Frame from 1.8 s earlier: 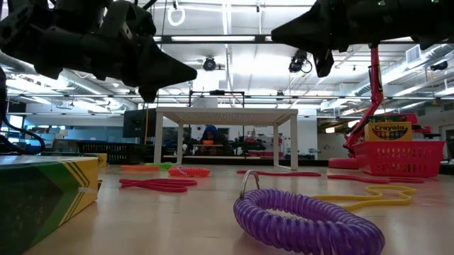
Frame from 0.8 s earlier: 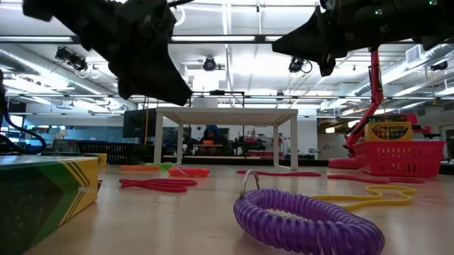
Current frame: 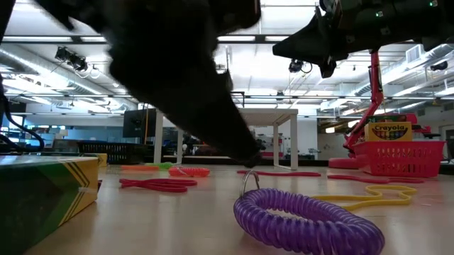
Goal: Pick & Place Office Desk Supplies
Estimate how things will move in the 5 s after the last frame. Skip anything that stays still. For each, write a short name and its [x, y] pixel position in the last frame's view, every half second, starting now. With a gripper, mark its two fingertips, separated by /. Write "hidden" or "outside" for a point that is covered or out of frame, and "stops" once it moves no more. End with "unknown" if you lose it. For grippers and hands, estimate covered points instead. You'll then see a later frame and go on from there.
purple coil keychain: [309, 220] [309, 220] [317, 221] [311, 218] [310, 214] [261, 172] [198, 120] [151, 102] [115, 106] [105, 137] hidden
robot's left gripper: [255, 159]/[251, 150] [235, 162]/[237, 142] [249, 170]/[266, 147] [249, 185]/[258, 180] [264, 176]/[270, 174] [286, 197]/[306, 196] [243, 117]/[243, 116] [136, 82]/[136, 82] [106, 100]/[107, 100] [104, 132]/[104, 132] [101, 136]/[105, 140]
robot's right gripper: [274, 50]/[274, 50] [274, 52]/[274, 52] [275, 53]/[275, 54] [277, 64]/[277, 64] stops

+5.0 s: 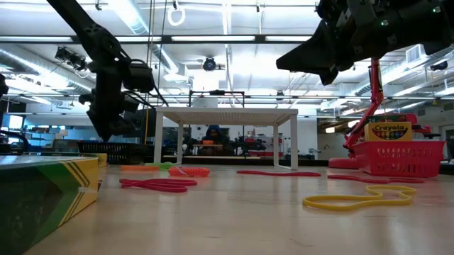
yellow rubber band: [360, 198] [360, 198] [360, 198] [360, 198] [360, 198] [355, 195] [333, 180] [312, 165] [274, 144] [255, 136] [235, 129]
robot's left gripper: [101, 136]/[105, 140] [124, 121]/[126, 123] [154, 98]/[154, 98] [154, 75]/[154, 74] [156, 77]/[156, 77] [157, 69]/[157, 69] [169, 81]/[169, 81] [191, 102]/[189, 97] [234, 111]/[232, 99] [250, 93]/[249, 83] [250, 86]/[250, 86]
robot's right gripper: [278, 64]/[278, 64] [280, 70]/[280, 70] [280, 70]/[280, 70] [270, 62]/[270, 63] [324, 93]/[324, 93] [403, 167]/[388, 166] [379, 186]/[374, 185] [330, 141]/[330, 141] [254, 89]/[254, 88] [244, 78]/[244, 78] [234, 67]/[235, 67]

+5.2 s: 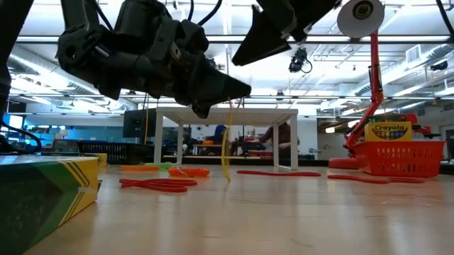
yellow rubber band: [228, 126] [219, 133] [152, 95] [50, 30] hidden hidden hidden hidden hidden hidden hidden
robot's left gripper: [249, 90]/[249, 89] [236, 92]/[236, 92] [188, 45]/[188, 45] outside outside outside outside outside outside [109, 12]/[108, 11] [180, 41]/[180, 40]
robot's right gripper: [236, 62]/[240, 62] [271, 68]/[275, 67] [278, 85]/[279, 84] [279, 89]/[280, 89] stops

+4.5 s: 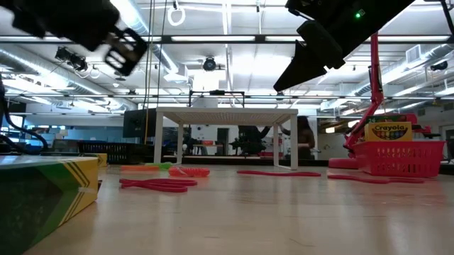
red rubber band: [376, 179] [376, 179] [376, 179] [376, 179] [376, 179] [376, 179] [376, 179] [376, 179] [375, 179] [373, 178] [354, 171]
robot's left gripper: [109, 12]/[108, 11] [180, 41]/[180, 40] [186, 50]/[186, 49] [186, 50]/[186, 49] [186, 50]/[186, 49] [186, 50]/[186, 49] [186, 51]/[186, 50] stops
robot's right gripper: [276, 88]/[276, 88] [276, 88]/[276, 88] [275, 86]/[275, 86] [264, 89]/[265, 89] [330, 110]/[330, 111] [374, 119]/[370, 121] [364, 116]/[362, 117] [358, 136]/[362, 136] [367, 168]/[371, 165] [368, 181]/[370, 179] [335, 153]/[335, 153]

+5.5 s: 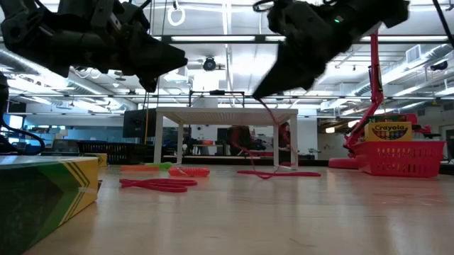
red rubber band: [265, 140] [219, 106] [220, 104] [226, 107] [197, 98] hidden hidden hidden hidden hidden hidden
robot's left gripper: [187, 61]/[184, 54] [219, 81]/[219, 74] [230, 65]/[229, 63] [227, 80]/[227, 80] [208, 65]/[208, 65] [86, 5]/[86, 5] outside outside outside outside outside
robot's right gripper: [256, 97]/[256, 97] [226, 57]/[226, 57] [227, 57]/[227, 57] [230, 58]/[233, 61] [244, 60]/[246, 61] [254, 84]/[255, 84] stops

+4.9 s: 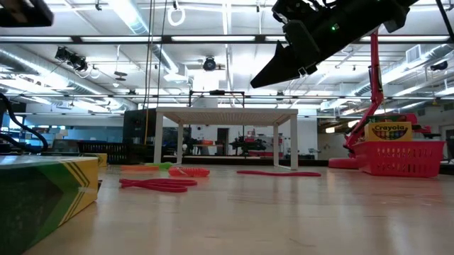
robot's right gripper: [253, 84]/[253, 84] [257, 90]/[257, 90] [259, 93]/[259, 93] [258, 93]/[259, 93] [258, 92]/[258, 92] [258, 92]/[258, 92] [258, 92]/[258, 92] [258, 92]/[258, 92] [256, 89]/[256, 89] stops

